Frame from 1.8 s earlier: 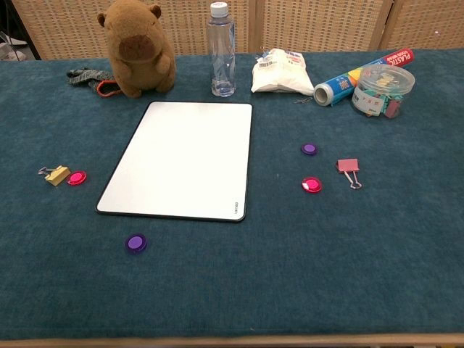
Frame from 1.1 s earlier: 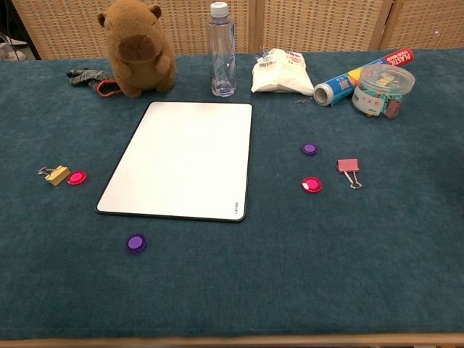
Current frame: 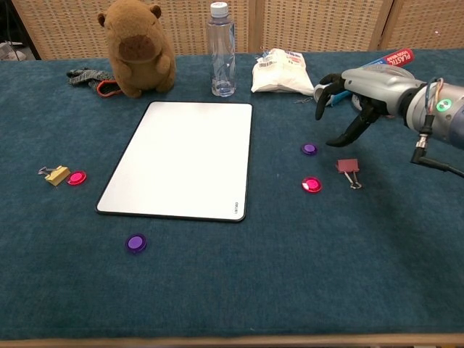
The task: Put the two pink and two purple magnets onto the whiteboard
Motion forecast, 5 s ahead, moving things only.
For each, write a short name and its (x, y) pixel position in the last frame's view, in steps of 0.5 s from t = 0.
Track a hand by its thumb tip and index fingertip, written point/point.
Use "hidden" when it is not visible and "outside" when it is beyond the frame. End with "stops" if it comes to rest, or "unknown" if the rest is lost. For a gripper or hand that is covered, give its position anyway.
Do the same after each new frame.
purple round magnet: (310, 149) (310, 149) (310, 149) (310, 149) (310, 150) (307, 148) (286, 138) (216, 162) (207, 181) stops
right robot hand: (327, 143)/(318, 118) (323, 152)/(316, 131) (317, 156)/(310, 137) (311, 157)/(305, 138) (307, 157)/(303, 141) (303, 156)/(302, 142) (282, 146)/(281, 131) (212, 171)/(210, 154) (208, 189)/(198, 167) (247, 181)/(231, 150) (310, 193)/(294, 167)

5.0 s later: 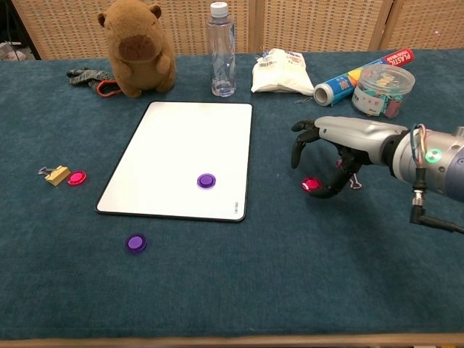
pink round magnet: (312, 185) (312, 185) (312, 185) (312, 186) (305, 183) (263, 156) (224, 149) (218, 159) stops
right robot hand: (310, 193)/(294, 167) (315, 194)/(302, 171) (314, 194)/(304, 174) (314, 195)/(308, 178) (307, 192)/(302, 173) (263, 166)/(261, 147) (223, 159)/(223, 142) (223, 167)/(210, 118) (266, 141)/(243, 75) outside outside

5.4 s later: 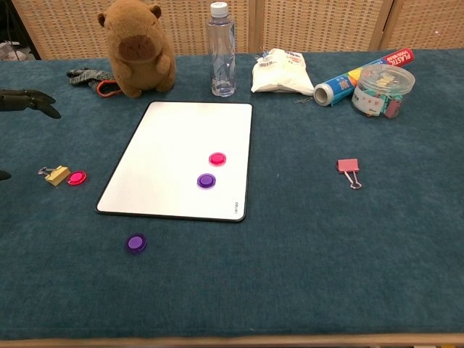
pink round magnet: (77, 178) (77, 178) (77, 178) (77, 178) (77, 178) (77, 178) (77, 177) (78, 176) (77, 171) (88, 154) (142, 139)
left robot hand: (9, 175)/(59, 117) (47, 184)/(86, 149) (59, 183)/(88, 162) (66, 183)/(88, 167) (70, 182)/(91, 166) (73, 185)/(93, 168) (75, 187)/(93, 171) (75, 185)/(91, 171) (72, 179)/(88, 166) (82, 162)/(99, 149) (137, 147)/(152, 135)

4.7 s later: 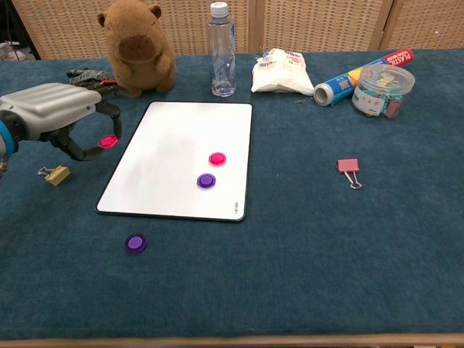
pink round magnet: (108, 141) (165, 138) (168, 145) (173, 149) stops
left robot hand: (102, 149)/(118, 137) (160, 145)/(175, 134) (164, 152)/(177, 141) (167, 154)/(183, 138) (155, 141)/(175, 121) (97, 190)/(146, 155) (90, 229)/(144, 195) (103, 252)/(154, 221) (125, 255)/(170, 231) (141, 251)/(179, 236) (140, 250)/(177, 234)

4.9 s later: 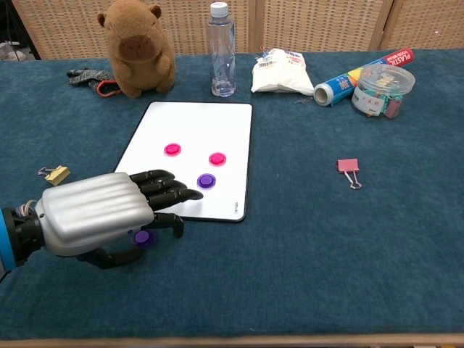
purple round magnet: (143, 238) (141, 237) (136, 239) (134, 236) (139, 202) (148, 172) (157, 165) (158, 167) stops
left robot hand: (141, 251)/(178, 236) (134, 246)/(171, 229) (127, 245)/(155, 231) (125, 242)/(147, 231) (130, 210)/(152, 197) (141, 180)/(159, 167) (150, 172)/(167, 160) (152, 174)/(168, 161) (151, 175)/(171, 159) (146, 163)/(175, 133) outside

